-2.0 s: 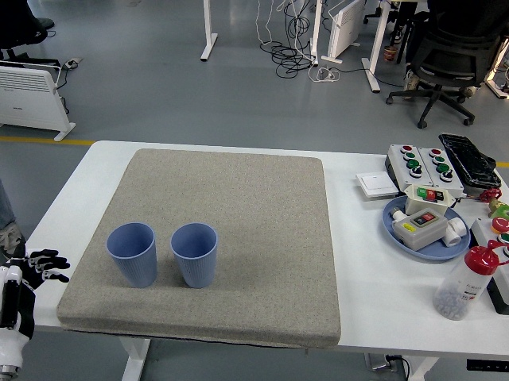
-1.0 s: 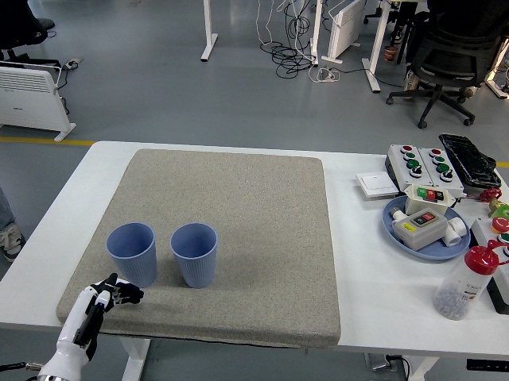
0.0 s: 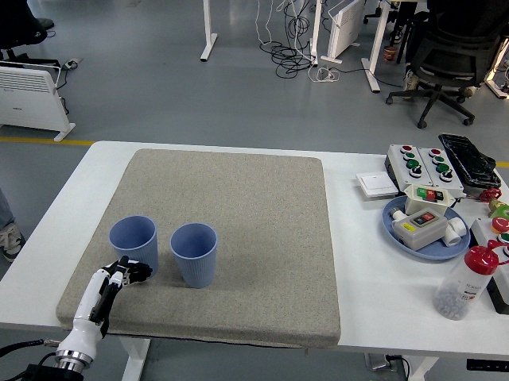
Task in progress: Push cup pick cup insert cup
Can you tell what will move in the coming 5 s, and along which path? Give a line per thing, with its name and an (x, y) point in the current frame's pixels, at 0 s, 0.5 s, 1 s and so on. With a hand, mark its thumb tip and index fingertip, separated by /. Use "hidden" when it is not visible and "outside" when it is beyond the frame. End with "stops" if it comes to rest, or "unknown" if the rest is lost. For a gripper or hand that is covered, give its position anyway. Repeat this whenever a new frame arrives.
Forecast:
blue ribbed cup: (134, 246) (138, 233) (141, 221) (141, 209) (140, 202) stops
white and black robot hand: (126, 257)/(150, 269) (134, 243)/(157, 253) (138, 225)/(160, 237) (143, 207)/(164, 218) (148, 200)/(166, 213) (141, 194)/(160, 208) (136, 174)/(149, 188) (149, 142)/(149, 155) (169, 190)/(160, 157) (164, 204)/(157, 158) (183, 177)/(173, 127)

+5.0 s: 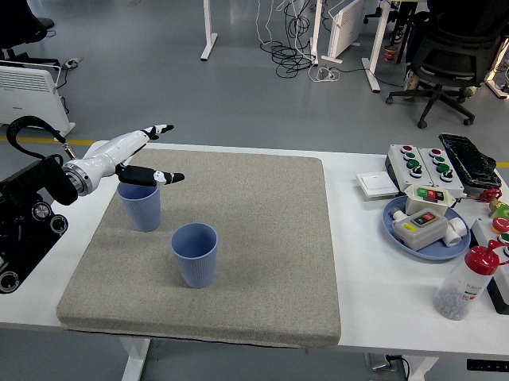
blue ribbed cup: (195, 254) (195, 254) (195, 254) (195, 254) (192, 244) (160, 167) (135, 156) (128, 160) (133, 177) (138, 194) (138, 194)
white and black robot hand: (183, 177)/(173, 127) (199, 245)/(207, 198) (204, 273)/(220, 217) (192, 271)/(216, 229) (192, 259)/(213, 219) (163, 182)/(177, 139) (141, 168)/(149, 127) (134, 170)/(140, 132) (141, 178)/(142, 137) (150, 174)/(138, 127) (147, 117)/(120, 65)

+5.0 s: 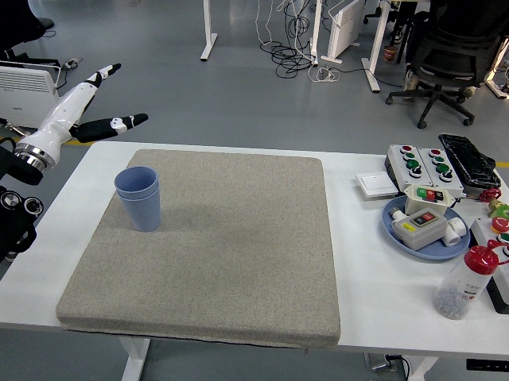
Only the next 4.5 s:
white and black robot hand: (147, 117)/(120, 65) (29, 108)/(60, 106) (12, 196)/(42, 185) (10, 204)/(41, 195) (11, 205)/(42, 197) (8, 207)/(37, 198) (1, 205)/(29, 194) (0, 201)/(19, 189) stops

